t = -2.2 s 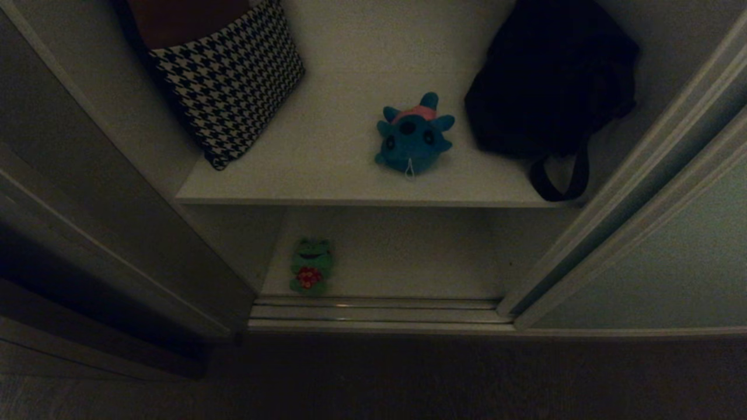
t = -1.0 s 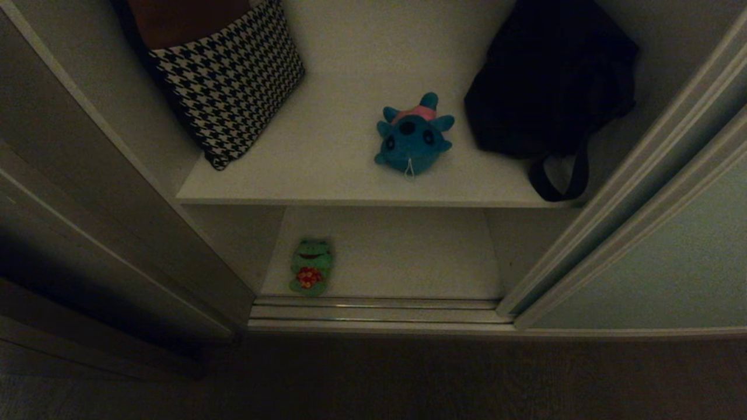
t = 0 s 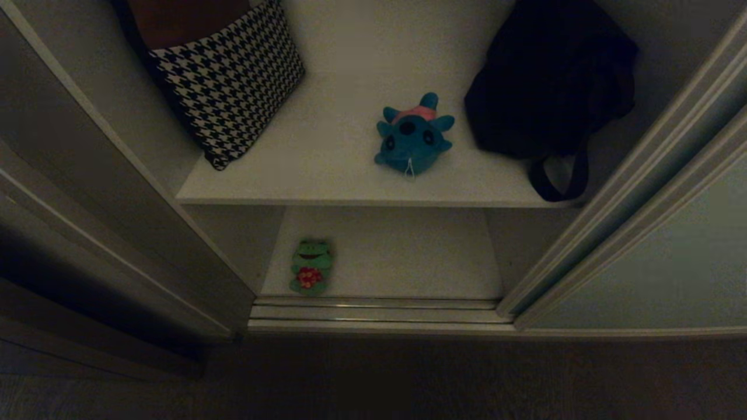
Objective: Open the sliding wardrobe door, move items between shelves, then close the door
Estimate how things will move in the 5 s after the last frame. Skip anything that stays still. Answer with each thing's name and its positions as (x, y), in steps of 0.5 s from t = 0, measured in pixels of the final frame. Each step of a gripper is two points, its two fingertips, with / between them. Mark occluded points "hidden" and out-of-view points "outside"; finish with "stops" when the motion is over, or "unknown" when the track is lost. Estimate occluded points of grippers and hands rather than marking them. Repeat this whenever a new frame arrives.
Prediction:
robot's left gripper: outside outside (16, 401)/(17, 401) (7, 248)/(8, 248) (255, 142)/(256, 142) (361, 141)/(362, 141) (372, 152)/(389, 149) (371, 150)/(408, 143) (373, 144)/(417, 138) (373, 132)/(420, 125) (371, 138)/(420, 131)

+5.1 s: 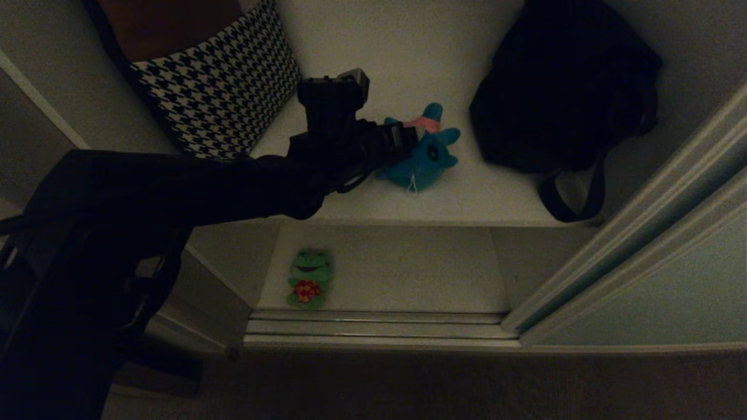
blue plush toy with pink shirt: (417, 149) (418, 154) (419, 154) (419, 155) (398, 169) (372, 187) (347, 204) (337, 276) (331, 356) (346, 370) (352, 356)
robot's left gripper: (370, 137)/(419, 130) (371, 144)/(420, 136) (380, 160)/(427, 151) (389, 163)/(425, 157) (401, 156)/(414, 154) (386, 132)/(402, 127) (331, 182)/(350, 179) (246, 365)/(265, 370) (291, 386)/(308, 390) (333, 369)/(347, 373) (351, 340)/(365, 343)

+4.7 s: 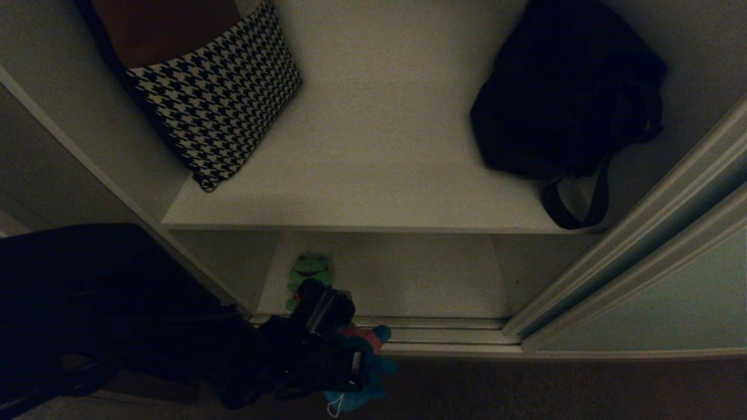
blue plush toy with pink shirt: (354, 366) (351, 350) (336, 339) (324, 320) (286, 311) (219, 315) (171, 329) (168, 346) (180, 358) (211, 362) (243, 366)
robot's left gripper: (339, 360)/(353, 363) (349, 341)/(363, 344) (323, 340)/(338, 341) (316, 312)/(332, 314) (276, 305)/(293, 308) (192, 315)/(211, 316) (139, 332)/(158, 333) (135, 343)/(153, 345) (138, 362)/(157, 363) (164, 363)/(182, 365) (217, 368)/(233, 372)

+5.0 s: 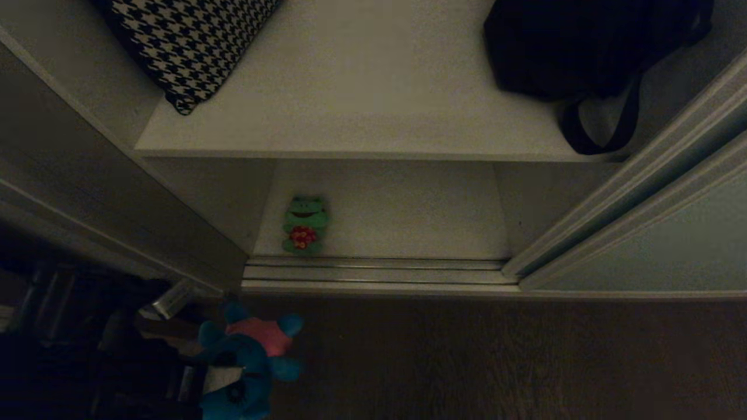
blue plush toy with pink shirt: (243, 366) (286, 371) (325, 350) (361, 293) (364, 235) (363, 217) (367, 215) (362, 218) (357, 222) stops
robot's left gripper: (217, 368)/(233, 372) (266, 381)/(280, 388) (315, 345)/(328, 348) (348, 287)/(360, 285) (353, 237)/(365, 236) (351, 221)/(361, 221) (357, 219)/(367, 221) (348, 222)/(366, 225) (337, 211)/(365, 212) (327, 207)/(361, 207) (315, 222)/(338, 222)

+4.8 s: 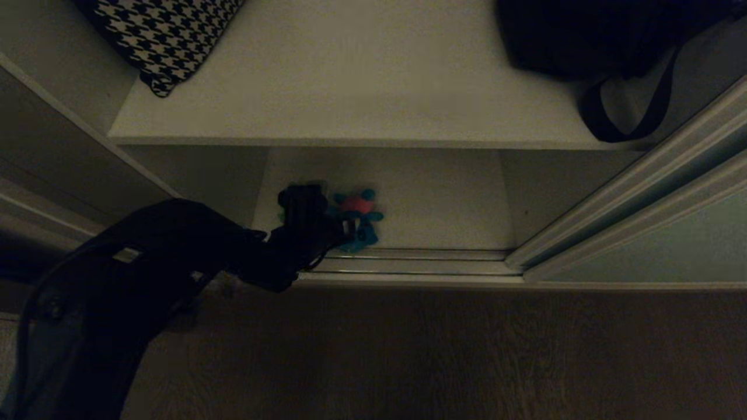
blue plush toy with pink shirt: (355, 223) (355, 223) (355, 223) (355, 223) (355, 223) (355, 223) (356, 232) (358, 246) (360, 258) stops
robot's left gripper: (322, 221)/(352, 221) (296, 236)/(297, 236) (189, 253)/(190, 253) outside outside outside stops

